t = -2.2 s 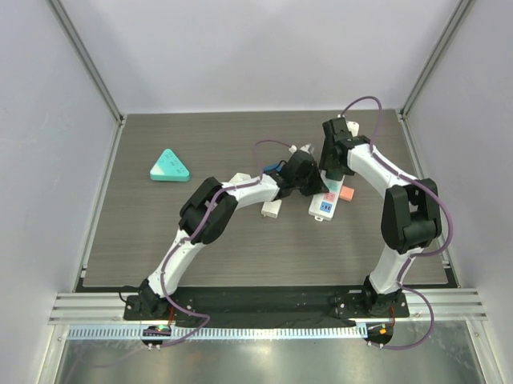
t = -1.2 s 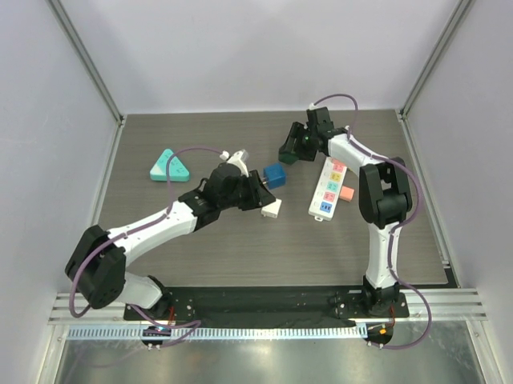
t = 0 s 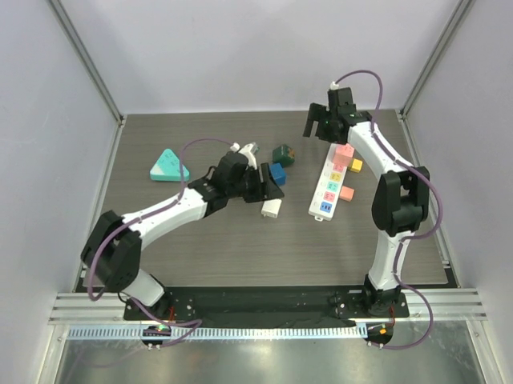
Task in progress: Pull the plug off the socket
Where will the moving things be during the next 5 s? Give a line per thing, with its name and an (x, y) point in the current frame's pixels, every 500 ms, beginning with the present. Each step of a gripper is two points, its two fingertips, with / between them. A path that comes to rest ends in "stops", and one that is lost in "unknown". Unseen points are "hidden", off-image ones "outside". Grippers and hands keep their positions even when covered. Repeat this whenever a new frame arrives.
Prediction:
white power strip: (330, 182) (330, 182) (330, 182) (330, 182) (330, 182) (330, 182) (329, 182) (327, 186) (326, 186) (322, 187) (314, 191)
pink cube plug: (343, 154) (343, 154) (343, 154) (343, 154) (343, 154) (343, 155) (343, 155) (338, 158) (337, 157) (340, 147) (319, 141)
small salmon plug: (346, 194) (346, 194) (346, 194) (346, 194) (346, 194) (346, 194) (345, 194) (343, 197) (342, 197) (338, 199) (328, 204)
small yellow plug: (355, 166) (355, 166) (355, 166) (355, 166) (355, 166) (355, 166) (355, 166) (350, 168) (350, 168) (347, 170) (341, 176)
robot's left gripper: (270, 196)/(283, 194) (318, 188)/(329, 188) (330, 189)/(338, 189) (329, 190)/(336, 189) (329, 190)/(334, 189) (329, 191)/(332, 190) (330, 190)/(332, 189) (330, 191)/(332, 191) (329, 191)/(332, 190) (326, 192)/(329, 191) (295, 198)/(303, 197)
robot's right gripper: (304, 135)/(328, 141) (337, 138)/(363, 145) (336, 145)/(361, 152) (334, 148)/(356, 154) (335, 152)/(351, 156) (336, 151)/(352, 157) (335, 151)/(351, 157) (330, 153)/(347, 158) (330, 154)/(347, 157) (334, 143)/(350, 148) (315, 136)/(330, 142)

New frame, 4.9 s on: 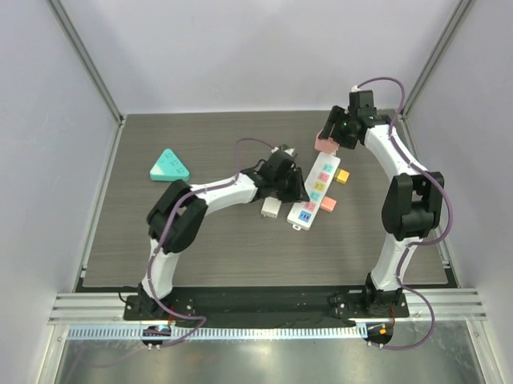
pink cube plug: (327, 142) (268, 135) (246, 159) stops
robot's left gripper: (302, 200)/(308, 199) (252, 171)/(264, 169) (227, 189)/(240, 185) (232, 197)/(247, 193) (275, 196)/(291, 197) (299, 201)/(324, 212) (294, 208)/(317, 222) (294, 210)/(314, 221) (294, 210)/(314, 218) stops
robot's right gripper: (319, 138)/(335, 144) (261, 132)/(276, 135) (240, 159)/(252, 164) (240, 152)/(259, 157) (279, 137)/(301, 143) (332, 186)/(351, 201) (350, 194)/(367, 211) (341, 202)/(354, 217) (332, 196)/(343, 209) (329, 192)/(336, 204) (324, 191)/(328, 199)

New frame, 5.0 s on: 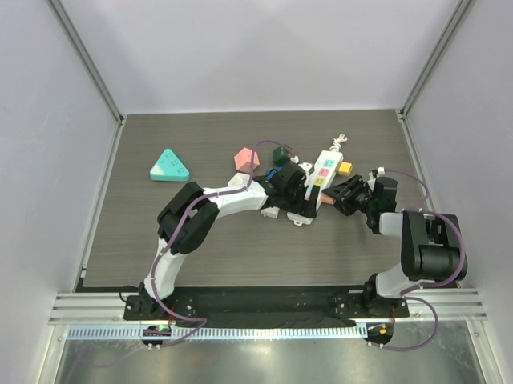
small salmon plug: (329, 198) (329, 197) (336, 199) (342, 200) (352, 199) (354, 199) (337, 202) (282, 222) (257, 230) (251, 233) (251, 232)
robot's left gripper: (296, 210)/(316, 217) (295, 209)/(315, 215) (299, 212)/(319, 217) (299, 210)/(319, 214) (299, 210)/(319, 214) (299, 211)/(320, 216) (290, 209)/(313, 214) (217, 168)/(244, 166) (188, 180)/(216, 175) (195, 182)/(223, 177) (211, 179)/(239, 176)
robot's right gripper: (324, 190)/(328, 199) (325, 193)/(328, 198) (332, 195)/(335, 200) (343, 193)/(348, 198) (350, 196)/(356, 201) (351, 194)/(357, 199) (343, 195)/(349, 199) (272, 221)/(278, 221) (243, 230)/(249, 231) (240, 230)/(259, 231) (266, 197)/(289, 196)

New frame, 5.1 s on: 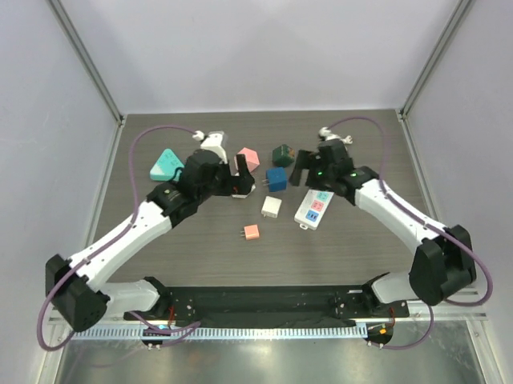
small yellow plug: hidden (350, 177) (350, 177) (349, 177) (347, 175) (347, 174) (348, 176) (352, 174) (365, 174) (368, 177) (352, 178)
robot's left gripper: (226, 179)/(254, 180) (294, 190)/(319, 202) (307, 199)/(331, 214) (305, 204)/(326, 217) (297, 205)/(317, 214) (299, 208)/(318, 214) (300, 211)/(319, 216) (301, 213)/(320, 216) (302, 211)/(322, 213) (308, 209)/(330, 210) (297, 209)/(320, 211)
robot's right gripper: (291, 179)/(316, 184) (360, 191)/(379, 210) (360, 191)/(376, 211) (355, 188)/(370, 207) (347, 182)/(359, 201) (346, 174)/(355, 191) (344, 172)/(349, 182) (350, 173)/(353, 178) (362, 172)/(365, 178) (366, 175)/(370, 181) (349, 176)/(354, 181)

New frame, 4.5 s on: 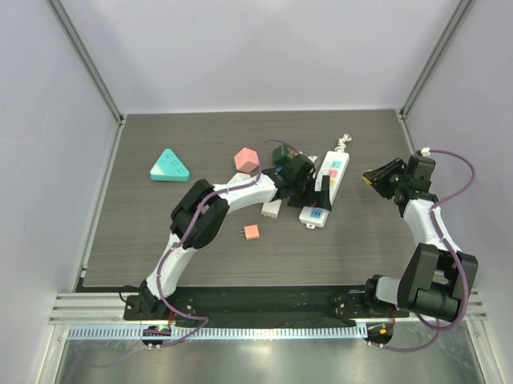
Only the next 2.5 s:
small yellow plug: (368, 178) (350, 178) (290, 214) (279, 233) stops
robot's left gripper: (308, 209)/(331, 210) (294, 206)/(318, 208) (223, 184)/(248, 181) (219, 199)/(243, 193) (217, 205)/(240, 199) (218, 223)/(239, 218)
robot's right gripper: (366, 175)/(370, 181) (346, 176)/(351, 181) (280, 217)/(286, 218) (270, 234)/(279, 236) (274, 225)/(296, 226) (292, 210)/(317, 212)

